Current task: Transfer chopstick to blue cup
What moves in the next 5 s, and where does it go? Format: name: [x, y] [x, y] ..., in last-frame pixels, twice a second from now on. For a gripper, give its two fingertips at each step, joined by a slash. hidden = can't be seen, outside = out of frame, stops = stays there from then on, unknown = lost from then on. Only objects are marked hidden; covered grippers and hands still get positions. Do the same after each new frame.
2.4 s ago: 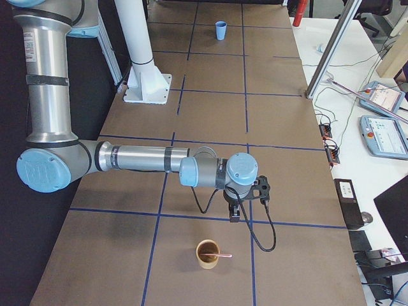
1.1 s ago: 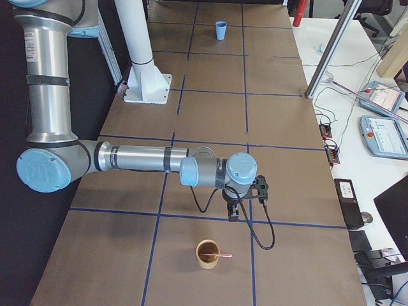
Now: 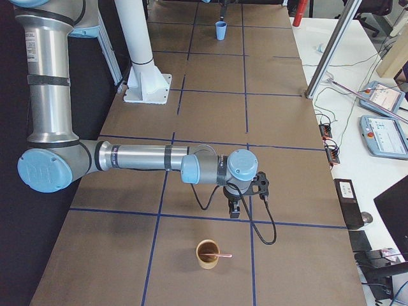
blue cup: [221, 31] [221, 31] [221, 37] [221, 56] [218, 71] [216, 80] stops
robot's left gripper: [225, 18]/[223, 22] [224, 24]/[222, 27] [225, 29]/[224, 29] [226, 44]/[226, 44] [218, 71]/[218, 71] [216, 77]/[216, 78] [216, 79]/[216, 79] [216, 78]/[216, 80] [216, 71]/[217, 77] [217, 66]/[218, 72] [218, 65]/[219, 71]
robot's right gripper: [230, 189]/[232, 212] [229, 190]/[231, 212] [229, 190]/[231, 213] [229, 190]/[231, 213] [229, 190]/[231, 212] [228, 190]/[231, 212] [228, 190]/[231, 212] [228, 189]/[230, 211] [227, 186]/[231, 207] [217, 194]/[219, 217] [209, 234]/[207, 259]

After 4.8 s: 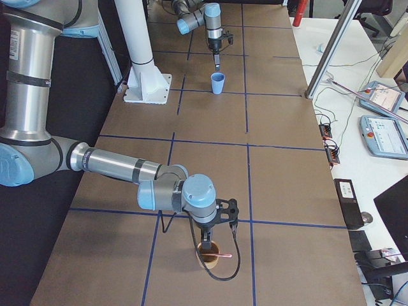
pink chopstick: [215, 255] [215, 255] [215, 255] [215, 255] [215, 255] [215, 246] [214, 228] [213, 211] [227, 156] [233, 103] [228, 63]
robot's left gripper: [218, 65]/[219, 71] [218, 65]/[219, 71] [218, 65]/[219, 71] [218, 65]/[219, 71] [218, 65]/[219, 71] [218, 65]/[219, 70] [218, 65]/[219, 70] [219, 62]/[220, 67] [224, 55]/[225, 59] [234, 46]/[236, 48] [247, 28]/[249, 30]
robot's right gripper: [209, 216]/[209, 241] [215, 245]/[212, 272] [221, 241]/[220, 268] [223, 235]/[223, 261] [224, 242]/[223, 260] [224, 250]/[224, 253] [225, 240]/[225, 243] [224, 215]/[224, 218] [236, 159]/[236, 162] [241, 93]/[241, 94] [233, 59]/[233, 61]

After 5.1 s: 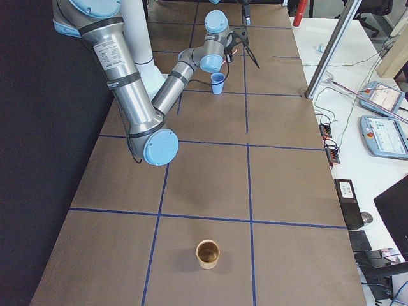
pink chopstick: [228, 58] [224, 61] [221, 65] [218, 71] hidden hidden [224, 78] stops
robot's left gripper: [248, 26]/[249, 28] [249, 13]/[250, 15] [249, 13]/[250, 15] [249, 12]/[250, 15] [247, 13]/[247, 16] [244, 9]/[241, 13] outside/[240, 1] outside outside outside outside
robot's right gripper: [232, 57]/[232, 59] [224, 53]/[224, 55] [223, 62]/[223, 63] [218, 66]/[218, 69] [223, 66]/[224, 77] [238, 98]/[239, 112] [249, 146]/[256, 164] [241, 188]/[248, 210] [235, 194]/[241, 217] [230, 195]/[236, 218] [224, 198]/[229, 222]

